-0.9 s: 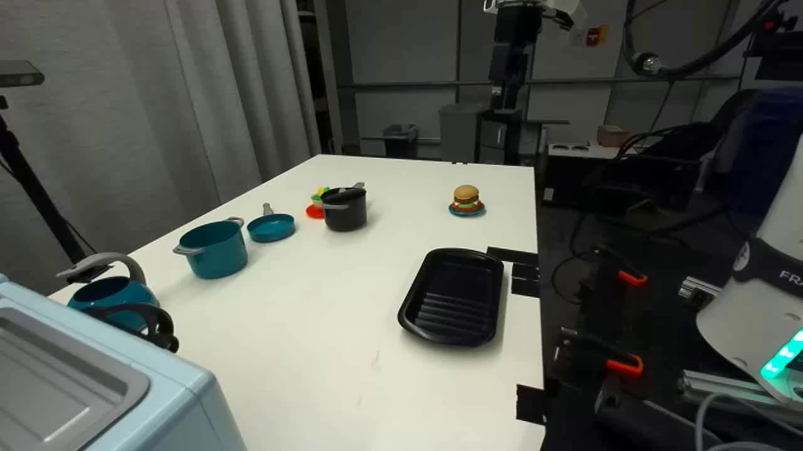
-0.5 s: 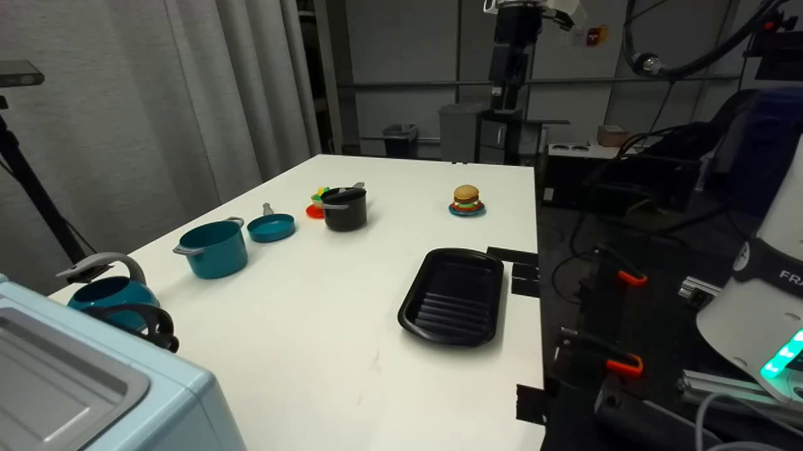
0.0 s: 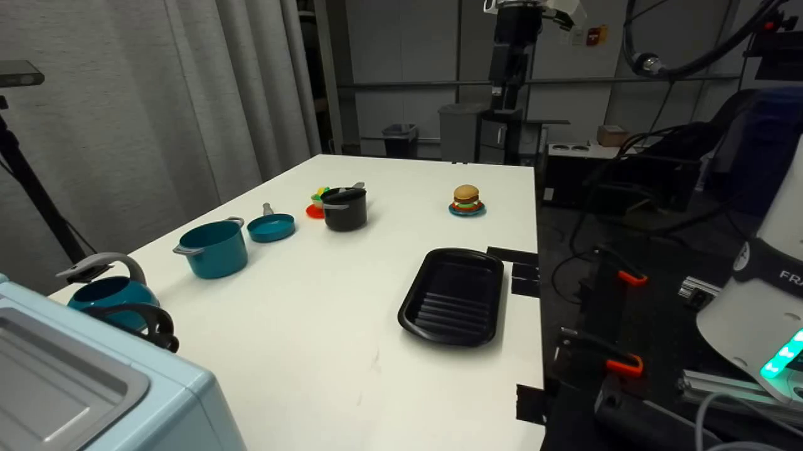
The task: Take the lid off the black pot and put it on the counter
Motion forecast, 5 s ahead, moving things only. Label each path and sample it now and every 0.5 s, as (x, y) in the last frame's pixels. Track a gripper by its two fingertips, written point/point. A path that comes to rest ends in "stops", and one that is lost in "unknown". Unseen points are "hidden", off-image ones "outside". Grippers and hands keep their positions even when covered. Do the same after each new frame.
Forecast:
gripper: (510, 109)/(497, 110) (504, 110)/(492, 113) (474, 113)/(460, 117) (433, 129)/(414, 135) (407, 145)/(383, 153) (403, 143)/(378, 150) (402, 144)/(377, 151) (383, 152)/(353, 157) (366, 176)/(335, 181) (358, 188)/(326, 193) (349, 189)/(328, 192)

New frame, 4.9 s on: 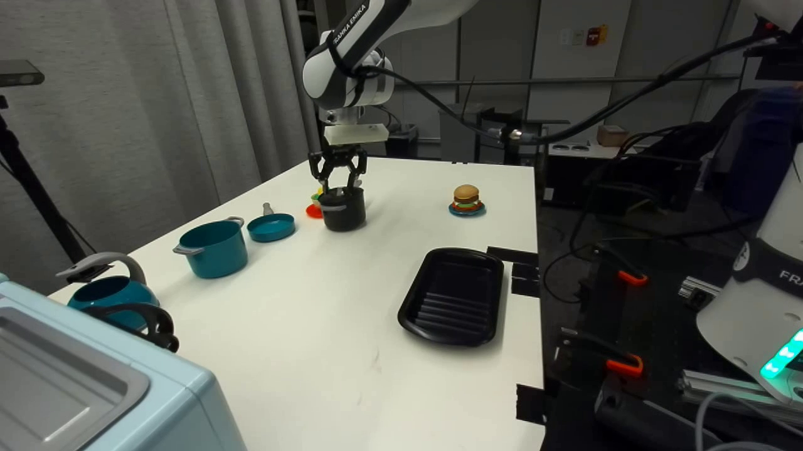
round glass pot lid with grey knob: (341, 194) (342, 194) (332, 183) (317, 173) (321, 197) (355, 227) (368, 237) (376, 245) stops
gripper: (350, 189)/(327, 192) (342, 193)/(336, 193) (339, 185)/(333, 186) (317, 170)/(311, 170) (320, 193)/(313, 193) (353, 224)/(347, 226) (375, 232)/(370, 234) (384, 229)/(371, 235) (391, 218)/(365, 229) (380, 193)/(353, 202) (369, 162)/(340, 168)

